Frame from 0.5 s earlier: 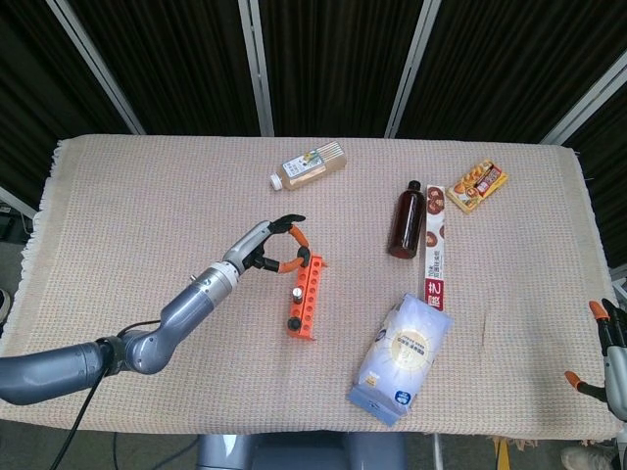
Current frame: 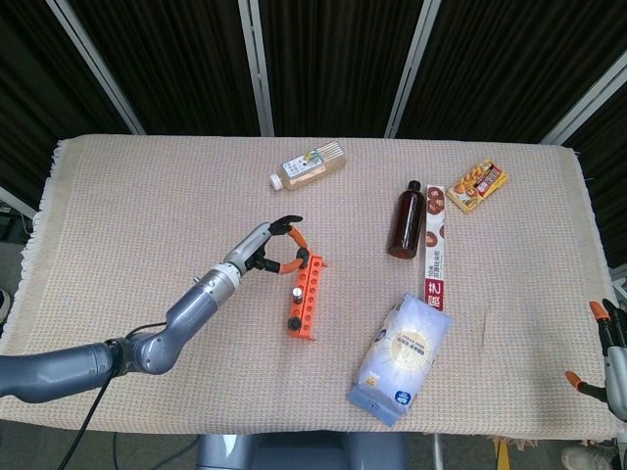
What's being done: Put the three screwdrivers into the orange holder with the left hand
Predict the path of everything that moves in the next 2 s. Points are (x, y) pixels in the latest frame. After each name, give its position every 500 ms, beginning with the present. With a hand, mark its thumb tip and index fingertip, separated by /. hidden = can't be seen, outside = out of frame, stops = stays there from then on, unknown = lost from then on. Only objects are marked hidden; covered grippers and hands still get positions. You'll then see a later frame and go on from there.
left hand: (301, 261)/(306, 247) (300, 263)/(307, 245) (299, 262)/(303, 225) (267, 253)/(269, 203) (178, 269)/(176, 220)
right hand: (566, 373)/(592, 303) (567, 372)/(592, 302) (567, 372)/(591, 301) (564, 369)/(587, 299) (552, 365)/(570, 294)

